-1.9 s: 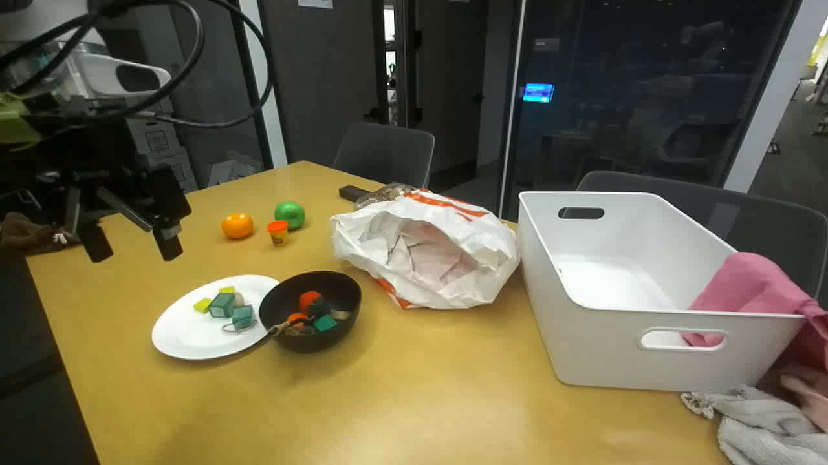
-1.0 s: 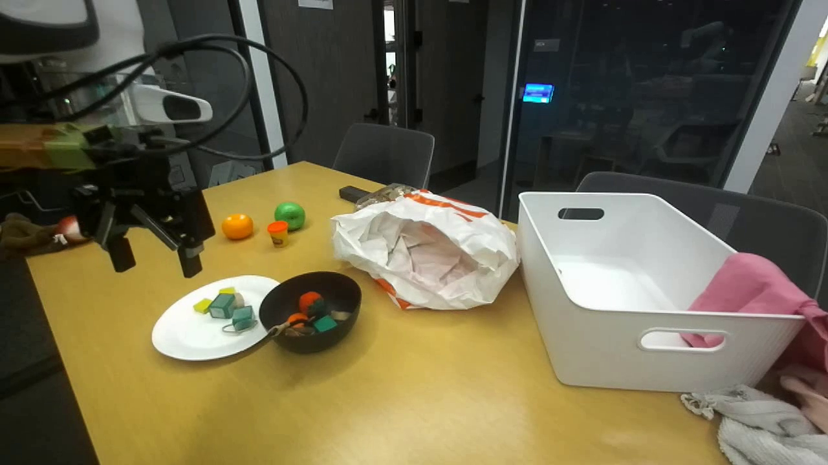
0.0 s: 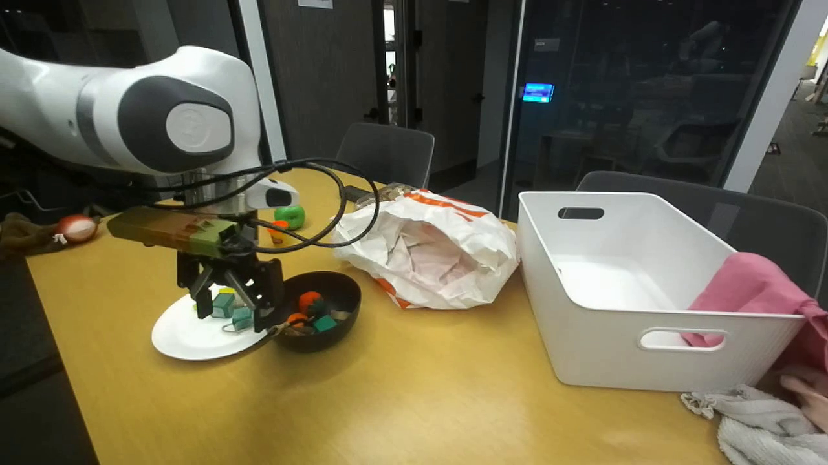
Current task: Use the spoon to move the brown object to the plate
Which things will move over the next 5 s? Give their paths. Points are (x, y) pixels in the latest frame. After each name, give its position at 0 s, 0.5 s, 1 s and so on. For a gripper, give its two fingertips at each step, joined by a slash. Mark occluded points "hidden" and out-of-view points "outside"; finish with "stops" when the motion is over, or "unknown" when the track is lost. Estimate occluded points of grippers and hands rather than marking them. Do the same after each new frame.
gripper: (260, 330)/(208, 318) (274, 333)/(223, 320) (279, 327)/(229, 316) (278, 331)/(228, 320) (294, 333)/(245, 320) (294, 348)/(258, 336) (279, 345)/(271, 343) (274, 339)/(269, 338) (288, 336)/(283, 335) (306, 344)/(300, 344) (300, 339)/(295, 339)

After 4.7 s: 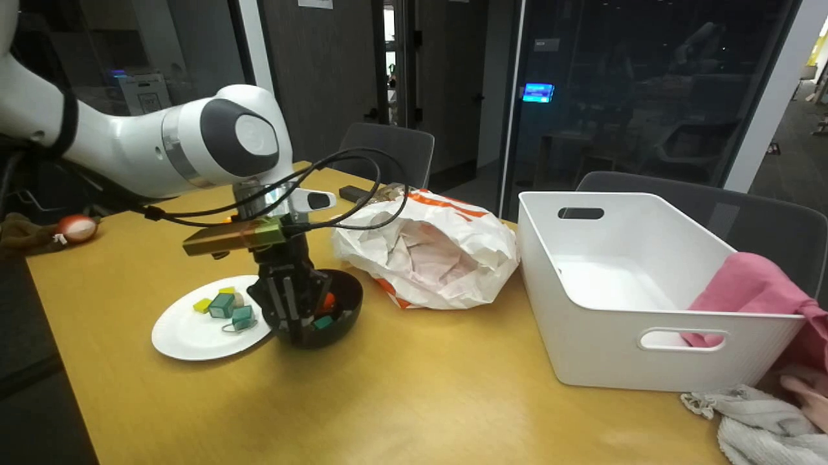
clear plastic spoon: (303, 327) (296, 323) (290, 319) (281, 312) (276, 305) (282, 301) (289, 296) (303, 293) (316, 309) (307, 311) (297, 311)
gripper: (306, 342)/(300, 342) (296, 340)/(291, 339) (284, 336)/(279, 335) (277, 325)/(273, 323) (264, 313)/(260, 310) (276, 317)/(272, 314) (283, 301)/(278, 299) (308, 304)/(302, 303) (328, 320)/(322, 319) (313, 326)/(308, 325) (300, 328)/(295, 327)

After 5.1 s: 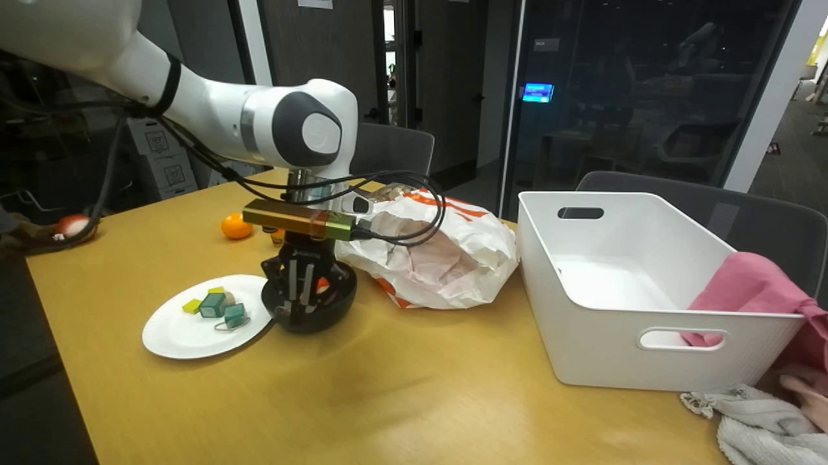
clear plastic spoon: (296, 311) (292, 305) (283, 301) (270, 297) (261, 292) (257, 287) (250, 279) (230, 280) (207, 297) (205, 328) (212, 338)
brown ring: (283, 310) (281, 304) (277, 298) (270, 292) (265, 287) (262, 283) (255, 275) (235, 275) (212, 291) (208, 321) (215, 331)
gripper: (301, 328)/(296, 327) (305, 322)/(300, 322) (288, 308)/(283, 307) (272, 307)/(267, 305) (258, 305)/(254, 302) (253, 298)/(248, 295) (245, 289)/(241, 286) (229, 284)/(224, 281) (204, 309)/(199, 306) (204, 349)/(199, 345) (214, 368)/(208, 366)

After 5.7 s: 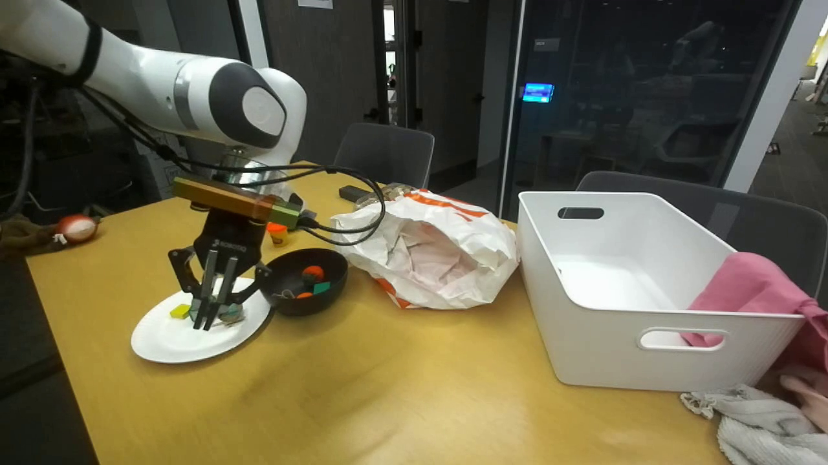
clear plastic spoon: (213, 322) (216, 335) (203, 327) (230, 324) (239, 287) (258, 281) (255, 275) (271, 275) (291, 291) stops
brown ring: (222, 319) (223, 334) (204, 324) (228, 324) (233, 289) (253, 309) stops
gripper: (208, 331)/(201, 330) (210, 345)/(203, 346) (204, 333)/(198, 335) (242, 317)/(237, 321) (252, 279)/(248, 283) (268, 269)/(265, 274) (259, 265)/(255, 270) (269, 268)/(264, 272) (295, 284)/(290, 286) (299, 293)/(281, 301) (296, 270)/(251, 285)

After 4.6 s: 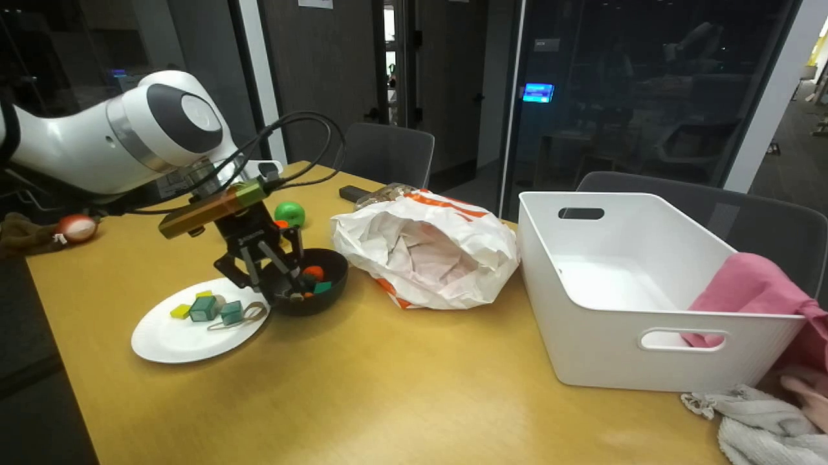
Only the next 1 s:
gripper: (299, 291)/(276, 301) (293, 264)/(245, 278) (268, 263)/(216, 269)

